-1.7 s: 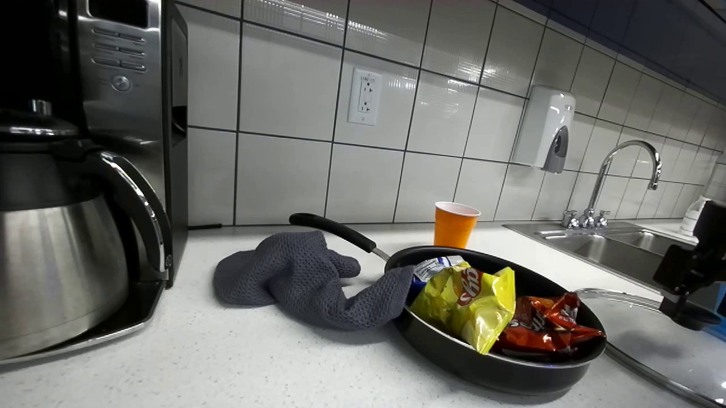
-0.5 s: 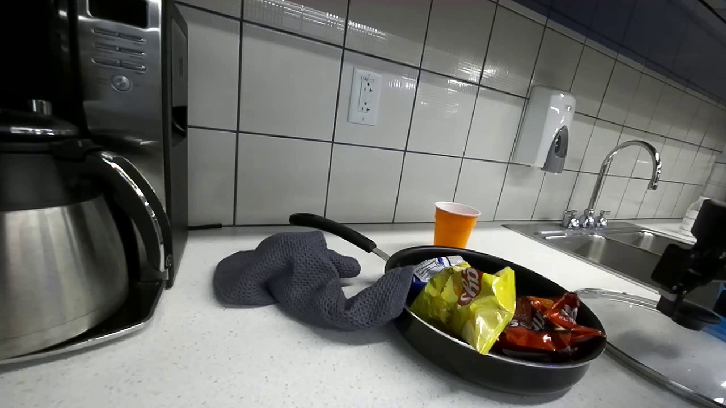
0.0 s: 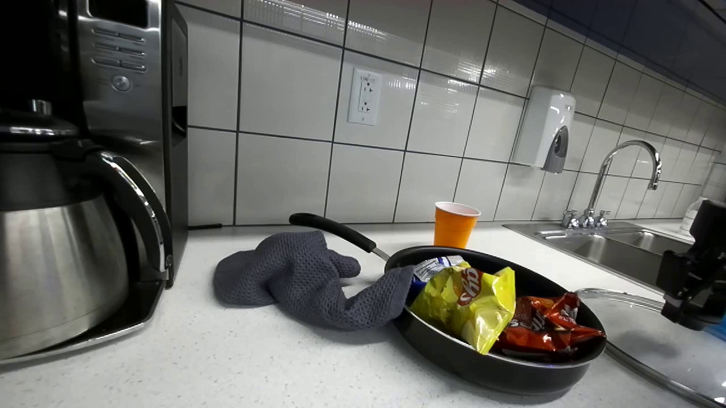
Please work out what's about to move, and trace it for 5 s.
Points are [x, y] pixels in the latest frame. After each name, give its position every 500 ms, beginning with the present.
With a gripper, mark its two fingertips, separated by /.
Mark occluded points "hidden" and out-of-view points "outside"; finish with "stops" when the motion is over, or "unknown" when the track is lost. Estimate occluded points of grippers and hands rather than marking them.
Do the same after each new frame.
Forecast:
glass pan lid with black knob: [674, 345] [673, 343] [670, 341] [667, 334] [663, 322] [660, 310] [649, 298] [633, 285] [617, 273] [592, 267] [567, 259]
gripper: [704, 318]/[671, 319] [701, 317]/[669, 318] [699, 315]/[667, 316] [696, 310]/[666, 311] [694, 303]/[665, 306] [692, 285]/[664, 287] [682, 263]/[656, 265] [664, 245]/[640, 248] [628, 234]/[608, 237] [597, 232]/[578, 237] [570, 223]/[551, 228]

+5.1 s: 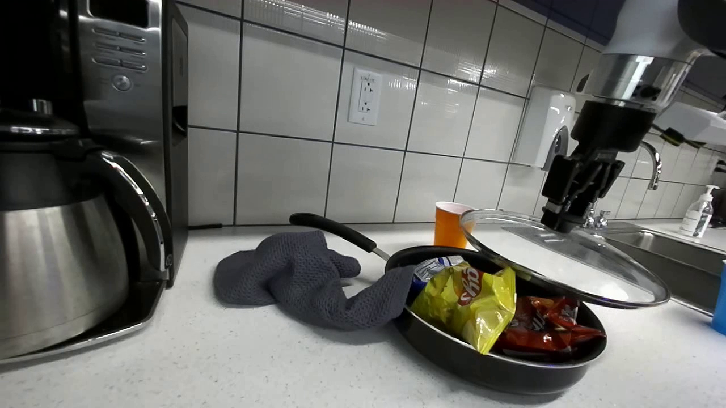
glass pan lid with black knob: [564, 257] [552, 246] [539, 237] [525, 233] [513, 243] [511, 261] [518, 280] [517, 295] [507, 290] [497, 285] [490, 287]
gripper: [568, 221]/[549, 226] [557, 206]/[537, 212] [543, 197]/[523, 203] [532, 192]/[513, 199] [513, 198]/[495, 207] [511, 215]/[493, 225] [515, 231]/[497, 243] [516, 247]/[498, 259] [512, 244]/[493, 254] [500, 240]/[481, 250] [491, 243]/[471, 252]

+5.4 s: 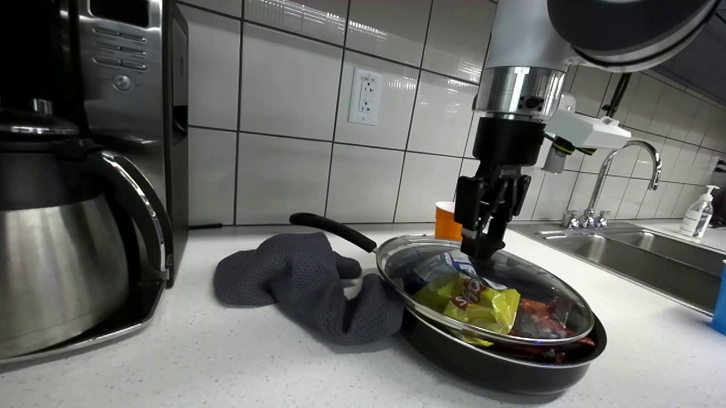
glass pan lid with black knob: [484, 289] [485, 289] [487, 290] [491, 292] [499, 296] stops
gripper: [489, 244]/[469, 253] [490, 244]/[469, 253] [491, 244]/[471, 254] [493, 245]/[473, 255] [501, 247]/[482, 257] [505, 249]/[485, 260] [504, 248]/[482, 258] [503, 249]/[481, 259] [508, 232]/[477, 245] [509, 222]/[477, 234] [515, 209]/[483, 220]

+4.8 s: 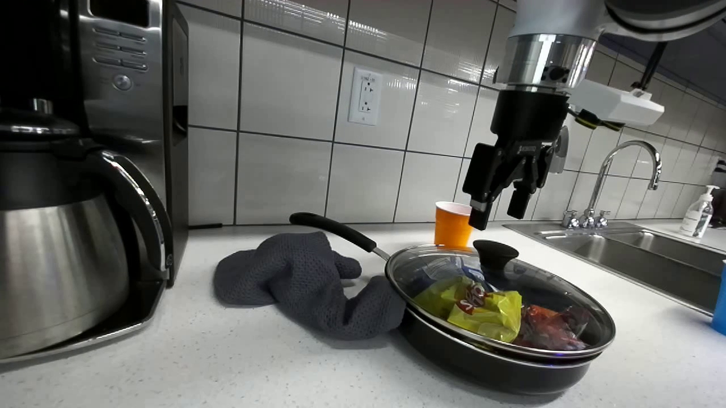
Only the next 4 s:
gripper: [510, 216]/[478, 227] [530, 206]/[496, 215] [557, 215]/[521, 219] [582, 226]/[545, 229] [594, 237]/[558, 241] [601, 241]/[566, 246] stops

